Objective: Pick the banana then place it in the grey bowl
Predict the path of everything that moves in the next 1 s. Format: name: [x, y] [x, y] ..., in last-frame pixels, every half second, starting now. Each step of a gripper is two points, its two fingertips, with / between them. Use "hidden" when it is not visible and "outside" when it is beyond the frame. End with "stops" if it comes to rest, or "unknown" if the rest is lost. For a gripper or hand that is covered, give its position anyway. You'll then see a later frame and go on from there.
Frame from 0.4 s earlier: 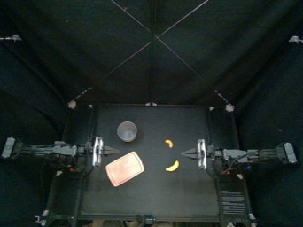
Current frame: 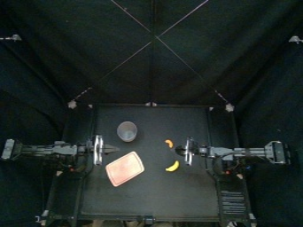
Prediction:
right gripper: [175, 148]/[175, 152] [172, 145]/[172, 158] [168, 158]/[173, 166]

